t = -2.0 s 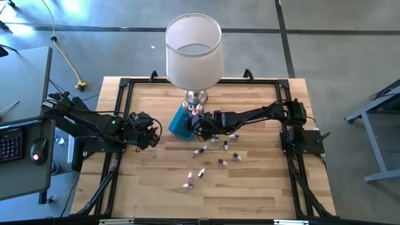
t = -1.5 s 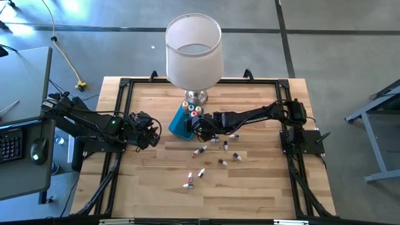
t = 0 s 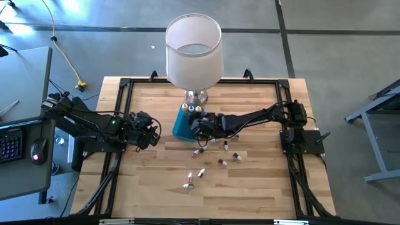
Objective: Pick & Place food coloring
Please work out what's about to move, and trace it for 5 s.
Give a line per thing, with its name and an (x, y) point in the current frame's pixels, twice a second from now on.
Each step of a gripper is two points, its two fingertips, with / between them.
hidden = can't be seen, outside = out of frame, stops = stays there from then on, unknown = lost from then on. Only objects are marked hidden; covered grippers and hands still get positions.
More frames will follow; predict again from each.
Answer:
robot's left gripper: (154, 122)/(158, 126) (161, 129)/(164, 134) (174, 143)/(175, 148) (182, 176)/(181, 182) (188, 182)/(186, 188) (187, 184)/(186, 190) (188, 183)/(187, 189) (189, 185)/(188, 191) (189, 184)/(189, 186) (178, 141)/(178, 143) (181, 118)/(183, 122)
robot's right gripper: (202, 112)/(196, 111) (224, 108)/(221, 103) (225, 140)/(224, 134) (216, 136)/(216, 129) (211, 133)/(212, 127) stops

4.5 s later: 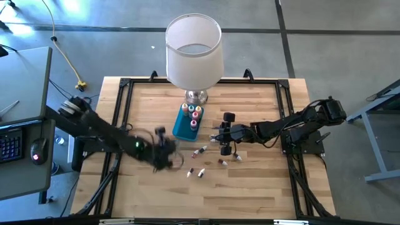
small white-capped dropper bottle: (215, 141) (215, 141) (215, 141) (215, 141) (215, 141) (201, 137) (192, 134) stops
robot's left gripper: (178, 141)/(178, 143) (181, 118)/(183, 122) (185, 121)/(187, 127) (184, 125)/(186, 131) (181, 123)/(183, 129) (180, 122)/(183, 128) (178, 117)/(181, 123) (176, 117)/(179, 122) (175, 128)/(178, 134) (185, 159)/(188, 164) (192, 165)/(195, 170)
robot's right gripper: (211, 135)/(212, 129) (211, 135)/(212, 129) (210, 141)/(211, 135) (214, 144)/(215, 138) (216, 144)/(216, 138) (207, 140)/(207, 138) (190, 135)/(191, 133) (189, 136)/(189, 131) (203, 141)/(204, 134) (212, 140)/(214, 134) (212, 140)/(214, 134)

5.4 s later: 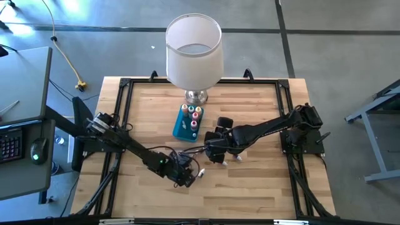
small red dropper bottle: (191, 173) (191, 173) hidden hidden hidden hidden hidden hidden hidden hidden (189, 131)
robot's left gripper: (190, 166)/(193, 171) (189, 163)/(190, 170) (181, 167)/(184, 172) (180, 169)/(184, 174) (181, 169)/(185, 174) (180, 169)/(182, 172) (178, 136)/(180, 138) (187, 122)/(189, 124) (187, 122)/(189, 126) (180, 117)/(183, 123) (175, 102)/(179, 109)
robot's right gripper: (212, 140)/(214, 134) (213, 140)/(214, 134) (214, 140)/(215, 134) (213, 140)/(215, 134) (212, 140)/(214, 134) (212, 141)/(213, 135) (213, 144)/(214, 138) (216, 159)/(217, 153) (219, 163)/(220, 157) (222, 166)/(223, 160) (221, 165)/(221, 162)

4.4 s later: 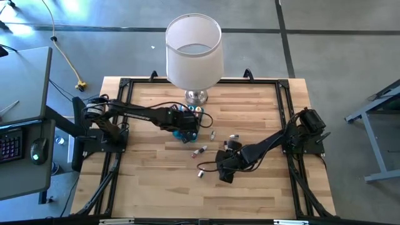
small brown dropper bottle: hidden hidden (196, 149) (191, 128) (188, 130) stops
small dark dropper bottle: (203, 149) (203, 149) hidden (203, 149) (203, 149) (203, 149) (203, 149) (198, 137) (192, 127) stops
robot's left gripper: (183, 119)/(187, 126) (176, 105)/(179, 112) (174, 93)/(178, 101) (172, 92)/(176, 100) (171, 92)/(175, 100) (169, 93)/(173, 101) (169, 94)/(173, 102) (165, 98)/(169, 105) (167, 106)/(170, 114) (160, 117)/(164, 125) (160, 154)/(163, 161)
robot's right gripper: (222, 165)/(223, 159) (221, 165)/(223, 160) (197, 154)/(197, 152) (193, 130)/(194, 127) (192, 140)/(193, 133) (201, 156)/(200, 149) (204, 154)/(203, 148) (197, 146)/(197, 143) (191, 129)/(191, 126) stops

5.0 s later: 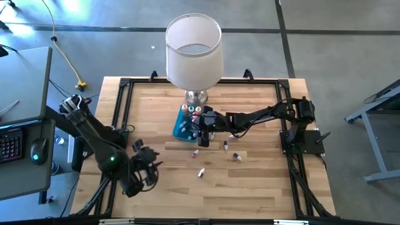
robot's left gripper: (160, 154)/(163, 161) (161, 153)/(164, 161) (168, 165)/(170, 173) (172, 174)/(172, 182) (180, 168)/(181, 176) (192, 153)/(195, 158) (193, 151)/(196, 156) (194, 153)/(195, 155) (177, 125)/(179, 127) (180, 118)/(182, 123) (176, 109)/(178, 114)
robot's right gripper: (191, 130)/(192, 123) (191, 130)/(192, 123) (191, 130)/(192, 123) (190, 135)/(190, 128) (205, 150)/(205, 144) (225, 140)/(228, 133) (229, 143)/(232, 135) (229, 146)/(231, 139) (227, 147)/(230, 139) (221, 151)/(223, 143) (222, 141)/(226, 135)

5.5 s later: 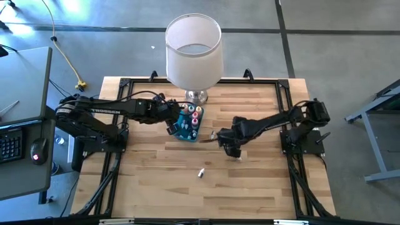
small violet dropper bottle: hidden hidden hidden hidden hidden (191, 131) (184, 133) (180, 133) stops
robot's left gripper: (175, 108)/(177, 114) (175, 109)/(177, 114) (175, 109)/(177, 114) (175, 109)/(177, 114) (171, 105)/(173, 110) (170, 97)/(172, 104) (169, 99)/(172, 105) (174, 101)/(177, 107) (177, 100)/(180, 107) stops
robot's right gripper: (232, 140)/(233, 134) (233, 137)/(233, 131) (233, 137)/(234, 131) (236, 140)/(236, 134) (223, 134)/(223, 132) (189, 133)/(190, 130) (185, 135)/(186, 130) (187, 132)/(189, 127) (211, 152)/(211, 146) (223, 158)/(223, 152) (212, 156)/(212, 150)

